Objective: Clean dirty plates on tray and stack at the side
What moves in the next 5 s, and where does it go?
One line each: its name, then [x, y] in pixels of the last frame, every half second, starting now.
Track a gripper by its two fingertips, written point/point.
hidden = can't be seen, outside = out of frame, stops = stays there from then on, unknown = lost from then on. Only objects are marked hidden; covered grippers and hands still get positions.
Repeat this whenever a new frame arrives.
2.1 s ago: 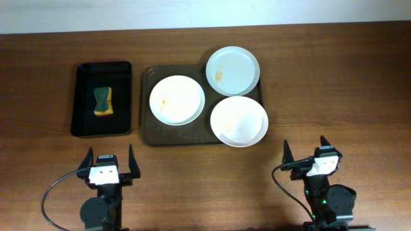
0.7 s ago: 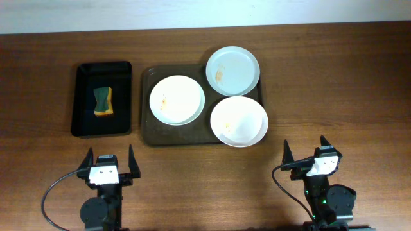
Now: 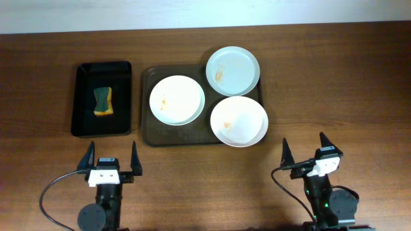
green and yellow sponge: [103, 101] [103, 101] [103, 101] [103, 101] [103, 101] [103, 101] [103, 101] [103, 101] [103, 101] [115, 96] [145, 83]
robot's left gripper: [95, 145]/[132, 144] [78, 115]/[120, 116] [76, 98]/[118, 99] [83, 91]/[121, 92] [100, 85]/[132, 83] [74, 85]/[105, 79] [71, 83]/[103, 76] [79, 88]/[109, 83] [99, 99]/[115, 95] [98, 101]/[109, 99] [120, 87]/[120, 87]
robot's right gripper: [285, 139]/[319, 133] [294, 133]/[333, 126] [293, 124]/[332, 115] [261, 79]/[292, 64] [220, 55]/[247, 48] [194, 90]/[209, 90] [196, 97]/[205, 97] [199, 98]/[199, 98] stops

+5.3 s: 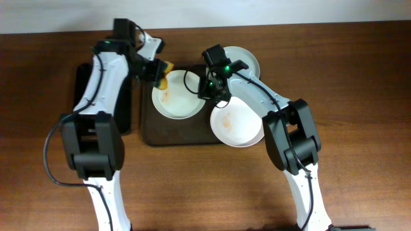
green and yellow sponge: [163, 76] [167, 80] [168, 84] [186, 87] [172, 107] [168, 96] [172, 108] [188, 99] [166, 97] [166, 102] [151, 90]
cream white plate: [179, 94] [179, 95] [178, 95] [176, 98] [171, 101] [171, 99] [175, 101] [176, 96] [174, 100] [174, 99] [179, 96]
robot's left gripper: [161, 74]/[161, 74] [174, 95]/[174, 95] [166, 83]/[166, 83] [187, 85]/[187, 85] [173, 106]/[173, 106] [163, 94]/[163, 94] [176, 107]/[176, 107] [183, 97]/[183, 97] [163, 89]/[163, 89] [171, 105]/[171, 105] [139, 75]/[139, 75]
robot's right gripper: [204, 96]/[204, 96] [204, 97]/[204, 97] [203, 96]/[203, 96] [201, 99]/[201, 99] [197, 101]/[197, 101] [197, 100]/[197, 100] [200, 98]/[200, 98] [202, 97]/[202, 98] [201, 98]/[201, 98] stops

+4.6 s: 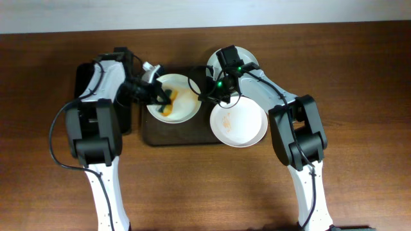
green and yellow sponge: [168, 103] [147, 87] [135, 78] [135, 78] [136, 76] [146, 72] [150, 69] stops
cream white plate: [174, 98] [180, 95] [185, 89] [185, 87] [200, 87] [301, 79] [306, 103] stops
pale pink plate: [239, 121] [239, 121] [239, 121] [239, 121] [239, 121] [239, 121] [239, 121] [239, 121] [234, 121] [217, 119] [181, 113]
robot's left gripper: [169, 101]/[169, 101] [136, 74]/[136, 74] [134, 73]/[134, 73] [130, 77]/[130, 77] [137, 73]/[137, 73] [145, 71]/[145, 71] [150, 66]/[150, 66] stops
robot's right gripper: [200, 99]/[200, 99] [203, 101]/[203, 101] [213, 79]/[213, 79] [213, 70]/[213, 70] [224, 76]/[224, 76] [338, 91]/[338, 91] [322, 108]/[333, 115] [264, 106]/[277, 109] [265, 118]/[271, 119] [250, 124]/[250, 124] [204, 115]/[205, 115]

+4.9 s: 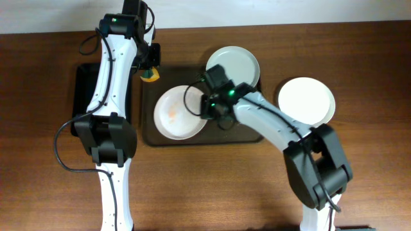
green and yellow sponge: [150, 69] [150, 69] [160, 87] [171, 99] [173, 101] [176, 103] [165, 102] [182, 100] [164, 103] [161, 88] [164, 69]
pale pink plate: [182, 112] [177, 117] [177, 107] [178, 103] [178, 103] [178, 102] [176, 107] [179, 103] [175, 107] [192, 99] [214, 88]
robot's left gripper: [150, 66]/[150, 66] [150, 65]/[150, 65] [157, 76]/[157, 76] [178, 108]/[178, 108] [156, 92]/[156, 92] [176, 107]/[176, 107] [163, 93]/[163, 93] [188, 104]/[188, 104] [153, 98]/[153, 98] [187, 103]/[187, 103] [167, 61]/[167, 61]
robot's right gripper: [208, 111]/[208, 111] [199, 114]/[208, 115] [203, 107]/[204, 107] [204, 107]/[204, 107] [201, 106]/[201, 106] [203, 107]/[203, 107] [202, 107]/[203, 107] [204, 106]/[204, 106] [200, 108]/[200, 108] [202, 108]/[202, 108] [234, 98]/[234, 98]

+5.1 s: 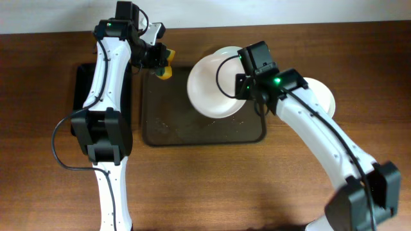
pale pink plate: [219, 85] [230, 68] [253, 73] [287, 87] [309, 99] [312, 105] stops
light blue plate: [232, 71] [232, 71] [232, 71] [232, 71] [232, 71] [232, 71] [220, 85] [202, 107] [201, 107] [197, 103] [195, 97]
robot's right gripper: [247, 86]/[247, 86] [260, 72]/[260, 72] [278, 74]/[278, 74] [329, 103]/[329, 103] [332, 114]/[332, 114] [292, 65]/[305, 72] [245, 95]/[252, 99] [215, 98]/[231, 99] [217, 98]/[227, 92] [221, 103]/[224, 104] [220, 99]/[221, 99]

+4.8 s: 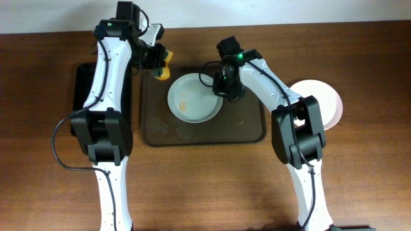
green and yellow sponge: [163, 65] [173, 78] [181, 102] [183, 107] [183, 110] [179, 107] [175, 105] [184, 89] [175, 94] [178, 109] [181, 101]
light blue plate: [195, 98] [194, 95] [194, 95] [192, 98] [190, 100] [189, 100] [187, 100] [189, 95] [186, 100] [184, 103] [186, 98]
robot's left gripper: [164, 63]/[164, 63] [172, 76]/[172, 76] [186, 103]/[186, 103] [174, 90]/[174, 90] [193, 105]/[193, 105] [203, 79]/[203, 79] [174, 99]/[174, 99] [192, 93]/[192, 93] [164, 93]/[164, 93] [182, 113]/[182, 113] [196, 93]/[196, 93]
robot's right gripper: [219, 95]/[222, 95] [219, 99]/[220, 99] [219, 99]/[220, 99] [219, 98]/[219, 98] [216, 98]/[216, 98] [216, 96]/[216, 96] [212, 102]/[212, 102] stops

